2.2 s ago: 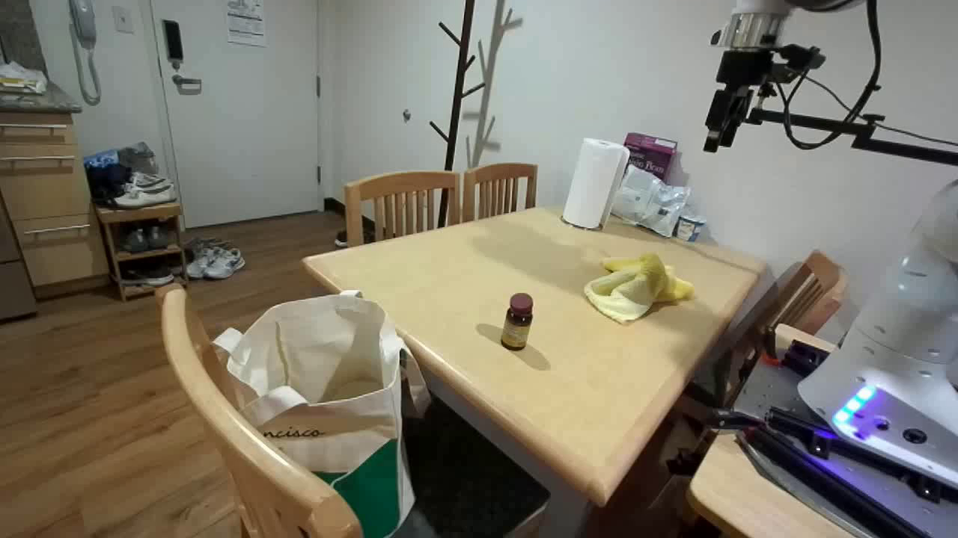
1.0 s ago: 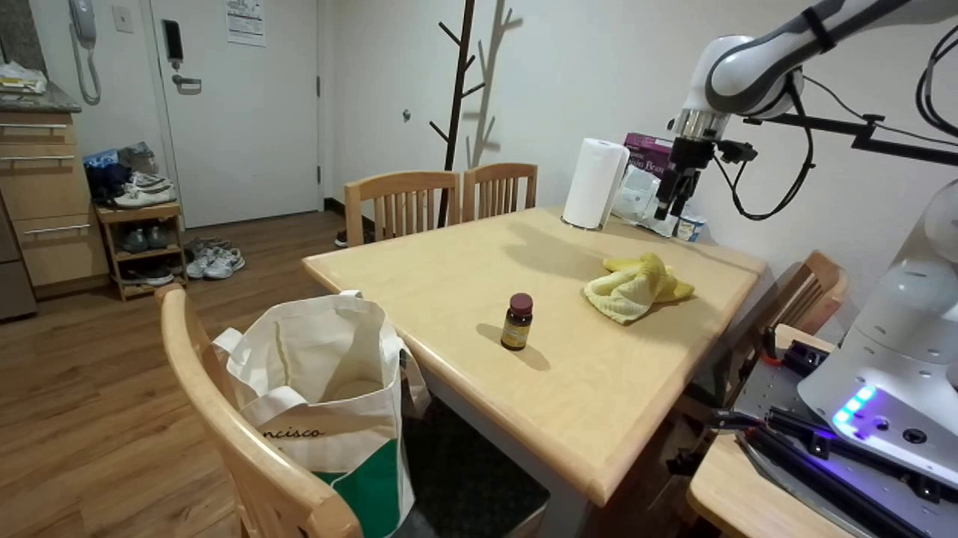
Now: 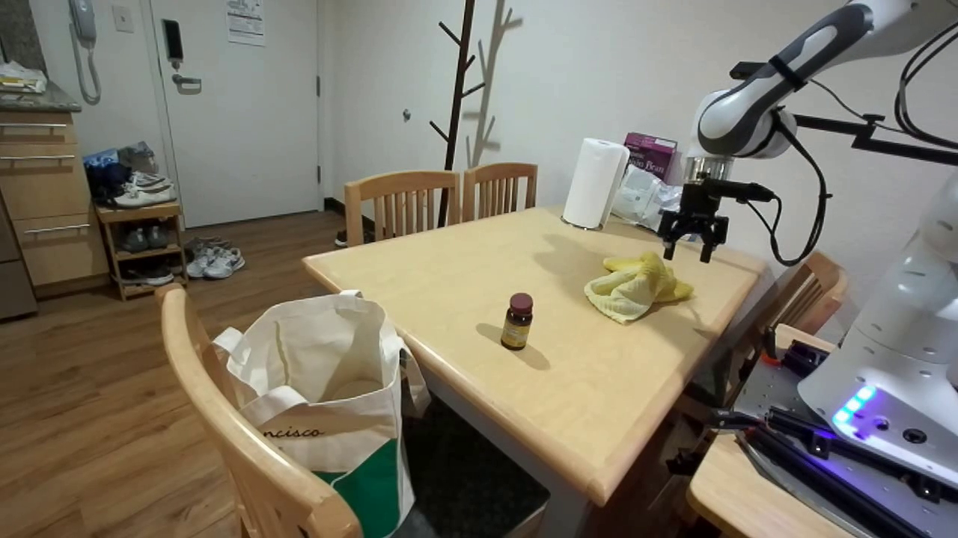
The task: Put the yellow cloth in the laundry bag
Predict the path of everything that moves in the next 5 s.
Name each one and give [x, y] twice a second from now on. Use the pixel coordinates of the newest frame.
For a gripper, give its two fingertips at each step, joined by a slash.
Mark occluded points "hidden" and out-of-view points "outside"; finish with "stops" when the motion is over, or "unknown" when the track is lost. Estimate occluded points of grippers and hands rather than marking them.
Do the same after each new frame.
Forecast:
yellow cloth: [636, 287] [636, 287] [636, 287] [629, 278] [621, 270] [612, 259] [587, 224] [556, 191] [503, 169] [457, 169] [417, 180]
gripper: [703, 262]/[669, 260] [681, 275]/[646, 262] [661, 270]/[627, 255] [651, 297]/[617, 283] [635, 295]/[617, 288] [603, 243]/[597, 242] [575, 182]/[570, 180] [574, 172]/[569, 170] [515, 143]/[511, 142] [479, 148]/[477, 148] [439, 148]/[438, 148]

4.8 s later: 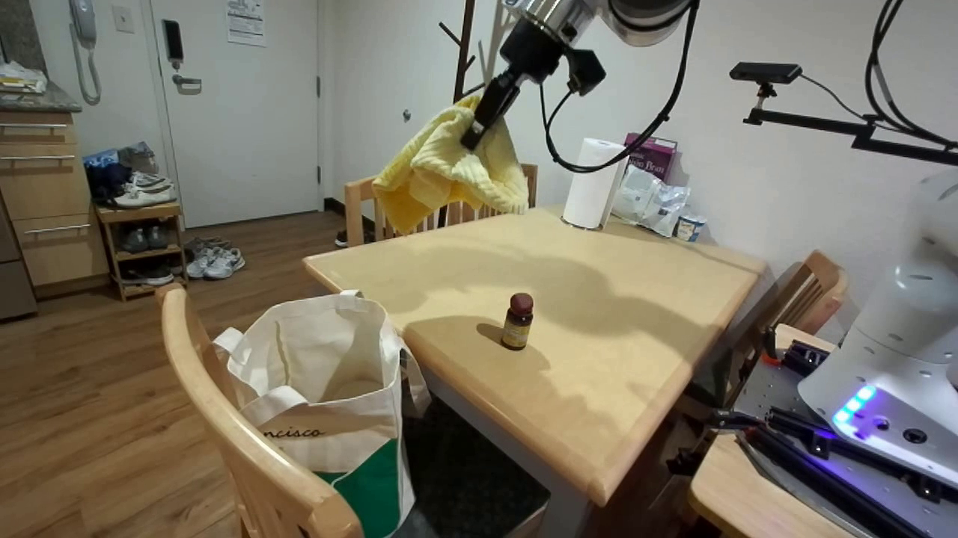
yellow cloth: [448, 167] [376, 201] [386, 262] [397, 302] [408, 343] [416, 375] stops
gripper: [468, 146]/[466, 146] [403, 182]/[403, 184] [406, 242]/[410, 245] [423, 259]/[430, 261] [409, 280]/[426, 287] [384, 226]/[417, 243] [388, 172]/[408, 190] [397, 173]/[412, 192] [408, 207]/[413, 230] [438, 238]/[436, 264] [407, 252]/[397, 277]

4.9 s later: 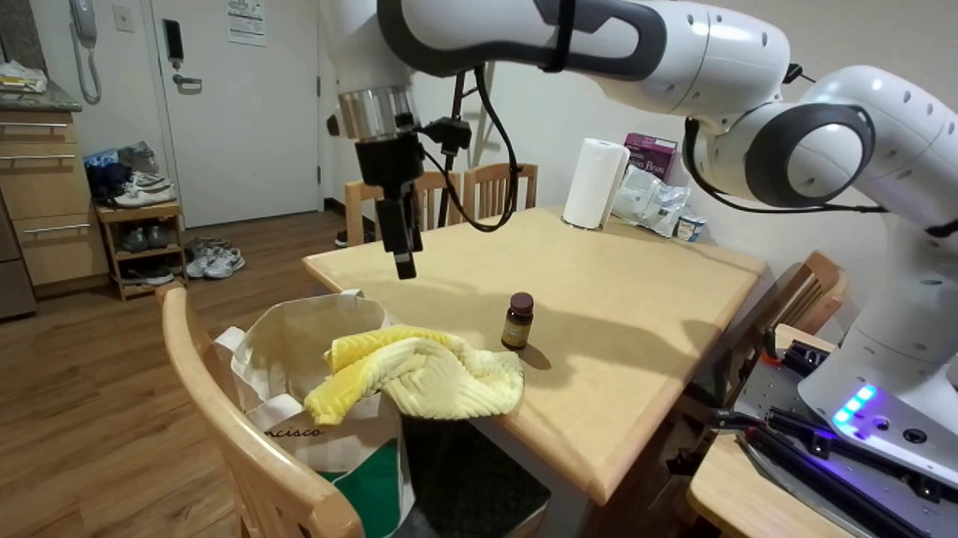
yellow cloth: [416, 375] [416, 375] [416, 375] [416, 375] [416, 375] [412, 372] [407, 367] [387, 337] [367, 329] [374, 320] [388, 312]
gripper: [417, 251]/[409, 276] [407, 252]/[397, 278] [427, 273]/[418, 297] [444, 324]/[430, 340] [456, 360]/[441, 376] [456, 371]/[449, 379] [442, 355]/[441, 357] [422, 316]/[421, 317] [401, 307]/[399, 309] [423, 292]/[422, 296] [435, 269]/[435, 274]

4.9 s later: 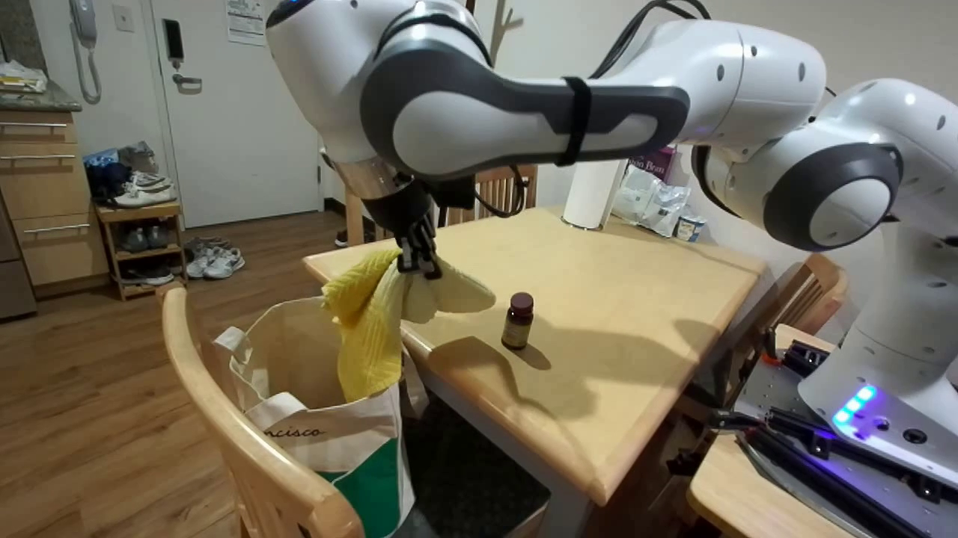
yellow cloth: [388, 309] [387, 327] [383, 339] [379, 348] [375, 356] [370, 356] [364, 343] [351, 351] [334, 365] [329, 370] [329, 374]
gripper: [436, 270]/[436, 274] [436, 290]/[435, 296] [433, 268]/[433, 273] [419, 252]/[420, 258] [399, 279]/[401, 285] [393, 271]/[395, 277] [380, 236]/[381, 242] [366, 232]/[367, 237] [359, 300]/[361, 305] [356, 331]/[357, 337] [356, 323]/[360, 337]

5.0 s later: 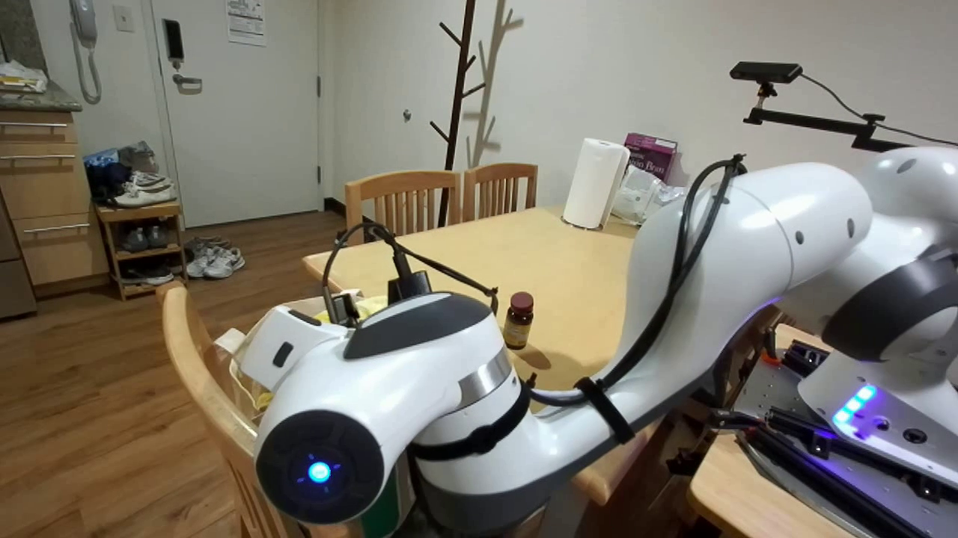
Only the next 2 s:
yellow cloth: [329, 374] hidden hidden [326, 393] [326, 393]
gripper: [356, 323]/[360, 337] [338, 278]/[350, 324] [325, 247]/[345, 314] [385, 256]/[401, 307] [384, 269]/[398, 316]

